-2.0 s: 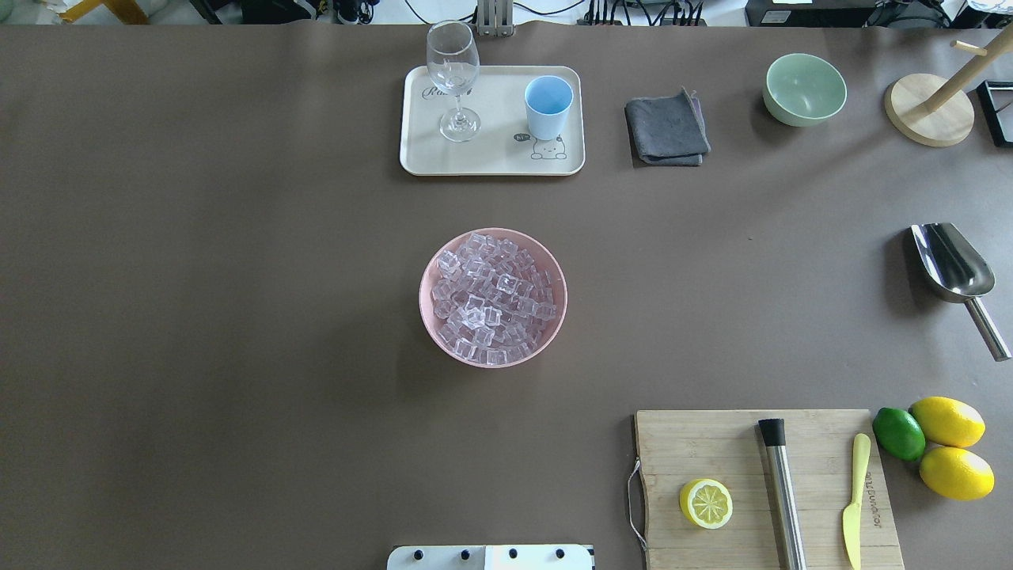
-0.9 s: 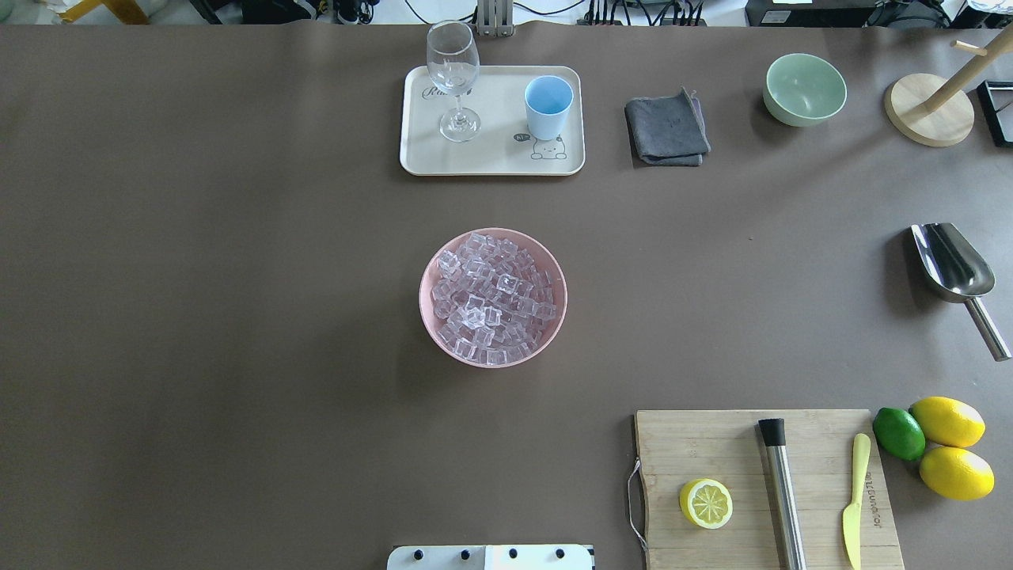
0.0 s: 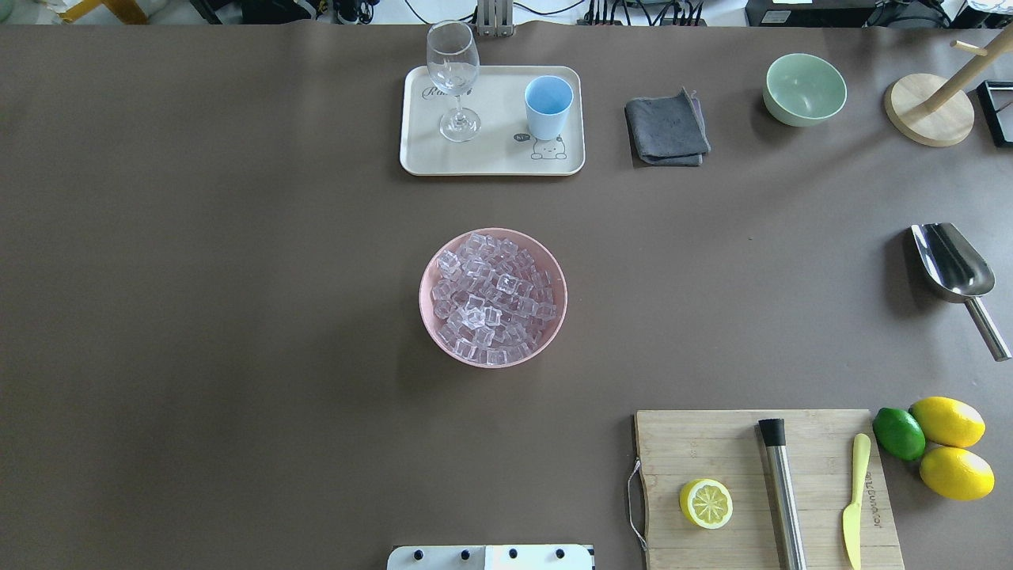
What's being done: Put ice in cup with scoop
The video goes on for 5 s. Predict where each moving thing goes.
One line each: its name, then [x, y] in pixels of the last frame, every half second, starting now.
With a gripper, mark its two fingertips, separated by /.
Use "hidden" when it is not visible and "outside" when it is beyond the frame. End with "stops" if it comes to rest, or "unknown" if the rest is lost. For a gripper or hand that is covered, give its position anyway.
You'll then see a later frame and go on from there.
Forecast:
robot's left gripper: outside outside outside [53, 212]/[87, 246] [154, 225]/[173, 272] [233, 239]/[246, 293] [284, 262]/[291, 320] [305, 274]/[303, 335] [348, 299]/[339, 359] [363, 297]/[354, 356] [383, 292]/[379, 351]
robot's right gripper: outside outside outside outside outside [982, 307]/outside [961, 316]/outside [958, 335]/outside [956, 343]/[1008, 341] [967, 343]/[982, 342] [965, 344]/[977, 342]

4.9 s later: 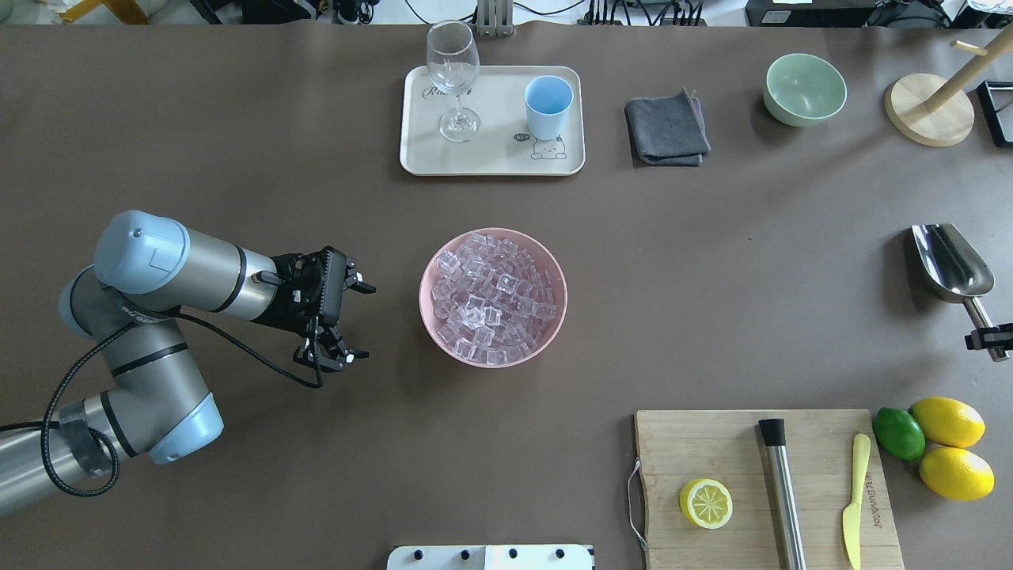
metal scoop: [958, 279] [941, 247] [920, 216] [876, 202] [770, 210] [694, 224] [650, 246] [620, 260] [595, 262] [575, 279] [561, 291]
robot's left gripper: [381, 294]/[376, 353] [395, 289]/[394, 346] [408, 283]/[409, 340] [416, 281]/[418, 337] [424, 282]/[425, 338] [426, 286]/[427, 343] stops
robot's right gripper: [965, 346]/[977, 343] [962, 322]/[975, 318] [962, 286]/[974, 280] [929, 270]/[938, 261] [831, 255]/[836, 242] [760, 258]/[764, 243] [723, 279]/[726, 264] [686, 279]/[690, 263] [650, 276]/[653, 260] [647, 289]/[648, 272] [623, 306]/[624, 290]

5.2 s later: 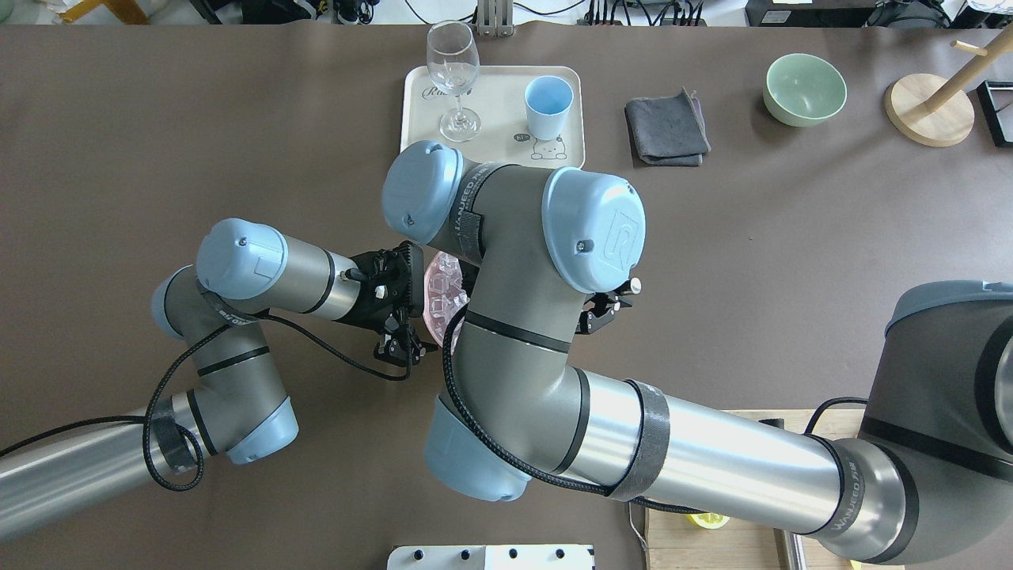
metal scoop: [557, 295] [553, 299] [548, 303] [548, 298] [548, 291] [552, 285] [558, 278] [564, 270] [572, 256] [582, 232] [607, 188]
pink bowl: [495, 298] [504, 297] [513, 296] [516, 293] [517, 290] [516, 292] [513, 294] [510, 297] [505, 299] [496, 299] [492, 299]
clear ice cubes: [481, 290] [486, 287] [492, 284] [494, 279] [496, 274] [502, 268] [509, 263] [516, 255] [526, 240] [544, 216] [579, 175]
robot's left gripper: [430, 292]/[431, 349] [427, 293]/[427, 350] [434, 297]/[437, 354] [444, 299]/[447, 356] [447, 297]/[450, 355] [447, 298]/[450, 356] [445, 298]/[448, 356] [443, 298]/[445, 356] [441, 296]/[444, 354] [427, 298]/[430, 356] [402, 298]/[404, 356]
robot's right gripper: [623, 308]/[624, 292] [635, 315]/[636, 300] [636, 319]/[638, 305] [633, 319]/[634, 305] [624, 314]/[627, 300] [630, 309]/[633, 295] [636, 306]/[639, 292] [635, 310]/[639, 296] [641, 304]/[645, 291] [645, 291]/[650, 279] [665, 254]/[672, 243]

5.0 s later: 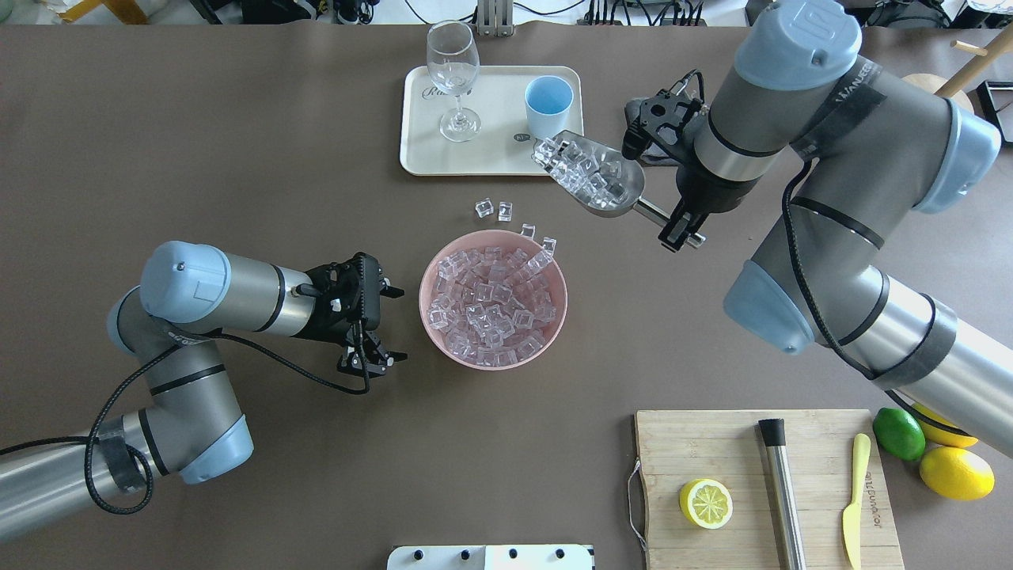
metal scoop: [609, 184] [619, 130] [619, 103] [614, 99] [610, 97] [607, 94] [603, 90] hidden hidden hidden hidden
clear ice cubes: [582, 171] [595, 117] [594, 90] [589, 89] [584, 90] [579, 91] [568, 93] [551, 101] stops
robot's left gripper: [400, 299]/[401, 357] [334, 274]/[333, 333] [287, 242]/[286, 299] [229, 204]/[233, 256] [110, 161]/[118, 204] outside outside outside outside outside outside
robot's right gripper: [666, 250]/[674, 239] [671, 183]/[680, 174] [665, 157]/[674, 148] [671, 150]/[678, 141] [672, 139]/[679, 130] [679, 132]/[686, 122] [685, 126]/[692, 116] [681, 127]/[688, 117] [691, 123]/[697, 112] [695, 123]/[702, 112] [727, 127]/[734, 116]

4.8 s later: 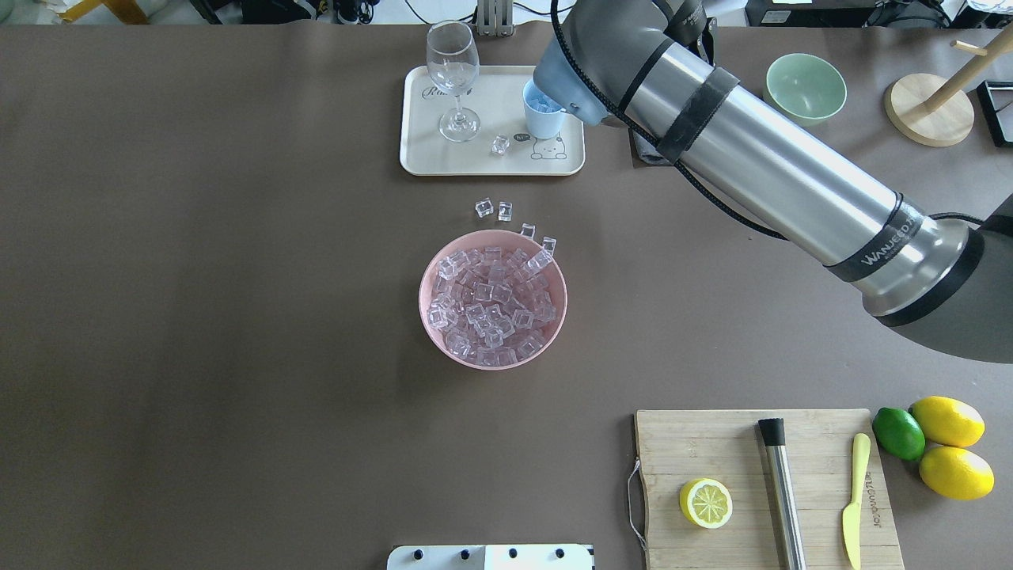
metal scoop: hidden hidden [953, 184] [992, 225] [1011, 259] [1005, 259] [999, 257] [995, 260] [989, 264] stops
robot's right gripper: [699, 125]/[705, 114] [805, 150]/[812, 139] [955, 235]/[969, 228] outside outside outside outside [1010, 330]/outside [1008, 330]/outside [997, 328]/outside outside

